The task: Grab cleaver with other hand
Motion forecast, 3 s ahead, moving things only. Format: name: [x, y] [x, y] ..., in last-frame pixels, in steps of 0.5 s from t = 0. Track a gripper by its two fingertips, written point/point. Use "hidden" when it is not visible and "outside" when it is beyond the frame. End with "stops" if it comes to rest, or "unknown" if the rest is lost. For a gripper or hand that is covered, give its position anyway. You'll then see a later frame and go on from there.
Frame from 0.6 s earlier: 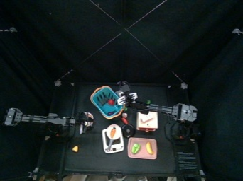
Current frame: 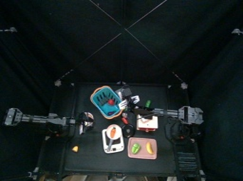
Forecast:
toy cleaver: [121, 108] [120, 112] [119, 116] [117, 120] [113, 123] [109, 125] [106, 126]
robot's left gripper: [96, 121]/[96, 129] [97, 121]/[96, 129] [96, 121]/[96, 129] [96, 121]/[96, 129] [96, 122]/[95, 131] [99, 121]/[98, 130] [102, 122]/[101, 130]
robot's right gripper: [122, 98]/[124, 97] [124, 103]/[125, 102] [126, 114]/[127, 113] [124, 122]/[125, 120] [121, 127]/[121, 125] [118, 130]/[118, 128] [117, 130]/[117, 128]

